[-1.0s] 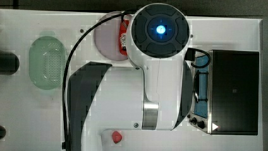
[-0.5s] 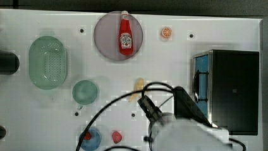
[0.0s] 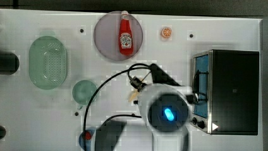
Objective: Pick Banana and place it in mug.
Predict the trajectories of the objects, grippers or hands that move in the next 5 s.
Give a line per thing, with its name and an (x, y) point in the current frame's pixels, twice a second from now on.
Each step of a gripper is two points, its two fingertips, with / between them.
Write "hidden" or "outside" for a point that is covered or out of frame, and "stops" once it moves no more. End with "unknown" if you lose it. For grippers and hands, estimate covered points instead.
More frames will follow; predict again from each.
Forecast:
peeled yellow banana: (138, 89) hidden hidden hidden hidden hidden hidden hidden hidden (89, 94) (88, 92)
gripper: (158, 102)/(139, 86) (149, 103)/(132, 97) (148, 94)/(131, 90) (144, 96)/(133, 94) (146, 91)/(139, 90) (147, 93)/(138, 91) (149, 87)/(139, 86) (116, 98)/(105, 96) (83, 102)/(73, 99) (85, 100)/(78, 97) (89, 100)/(77, 93)

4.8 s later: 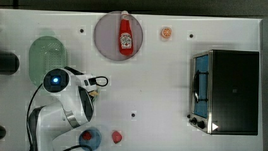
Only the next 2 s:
gripper: (86, 97)/(77, 93) (87, 99)/(71, 90) (90, 94)/(73, 81) (120, 94)/(103, 74) (163, 95)/(146, 68)

